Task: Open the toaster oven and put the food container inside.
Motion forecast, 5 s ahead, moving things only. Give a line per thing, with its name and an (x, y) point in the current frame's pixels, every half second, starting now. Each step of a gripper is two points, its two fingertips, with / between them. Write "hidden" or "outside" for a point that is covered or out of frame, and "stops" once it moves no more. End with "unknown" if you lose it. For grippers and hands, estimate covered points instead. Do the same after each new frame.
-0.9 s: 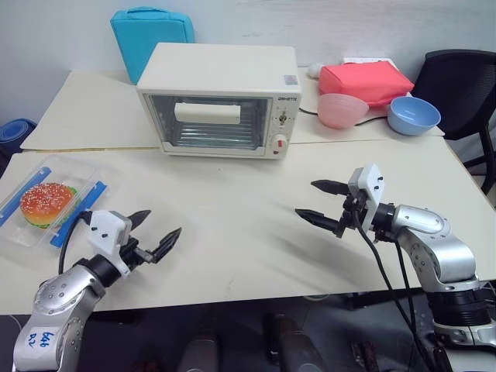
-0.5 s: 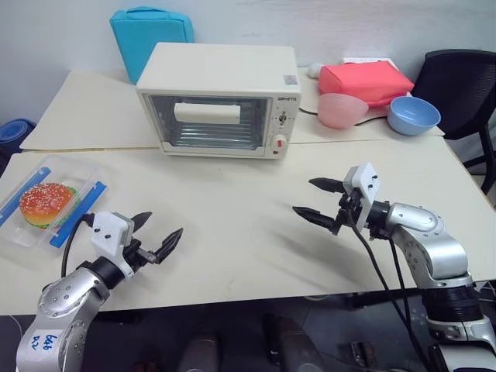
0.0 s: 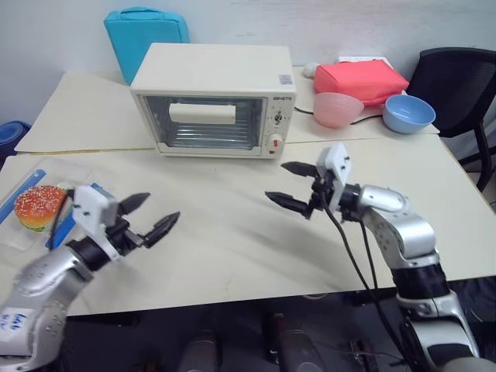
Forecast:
clear food container with blue clips and burger: (46, 205) (43, 206) (40, 207) (37, 208) (33, 210) (41, 205) (46, 204) (51, 201) stops
glass toaster oven door with white handle: (205, 123) (201, 127) (198, 130) (195, 136) (192, 139) (204, 158) (208, 178) (211, 181) stops
left gripper: (150, 194)/(180, 212) (125, 167)/(158, 185) (99, 140)/(137, 158) (81, 97)/(118, 114) (141, 107)/(149, 113) (165, 143)/(168, 146) (179, 180)/(182, 184) (118, 193)/(123, 196) (29, 218)/(36, 222) (15, 226)/(20, 230) (24, 223)/(30, 227)
right gripper: (281, 165)/(264, 193) (261, 155)/(243, 184) (242, 145)/(222, 175) (226, 141)/(205, 171) (224, 146)/(205, 176) (274, 177)/(262, 211) (287, 164)/(283, 207) (268, 171)/(272, 215) (253, 176)/(261, 219) (258, 173)/(262, 215) (263, 170)/(265, 214)

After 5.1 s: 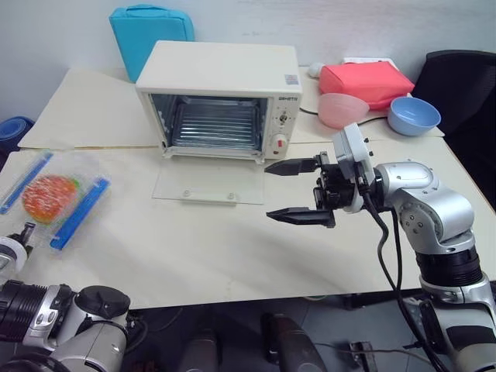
clear food container with blue clips and burger: (53, 198) (121, 157) (217, 159) (207, 159) (207, 159) (207, 156) (205, 139) (203, 122) (206, 121) (201, 123) (201, 119)
glass toaster oven door with white handle: (210, 181) (213, 181) (212, 181) (210, 181) (210, 181) (210, 181) (207, 180) (205, 180) (205, 180) (200, 182) (197, 134)
left gripper: (26, 222)/(33, 226) (78, 174)/(81, 186) (175, 157)/(178, 167) (164, 150)/(167, 153) (175, 172)/(178, 176) (182, 189)/(185, 192) (183, 165)/(186, 168) (183, 141)/(186, 144) (121, 166)/(132, 180) (88, 160)/(111, 189) (80, 152)/(106, 183)
right gripper: (264, 170)/(266, 214) (284, 174)/(284, 213) (303, 176)/(294, 213) (312, 176)/(298, 209) (288, 186)/(280, 209) (259, 194)/(257, 203) (250, 174)/(248, 180) (241, 154)/(240, 157) (268, 197)/(267, 200) (256, 206)/(256, 208) (267, 141)/(267, 144)

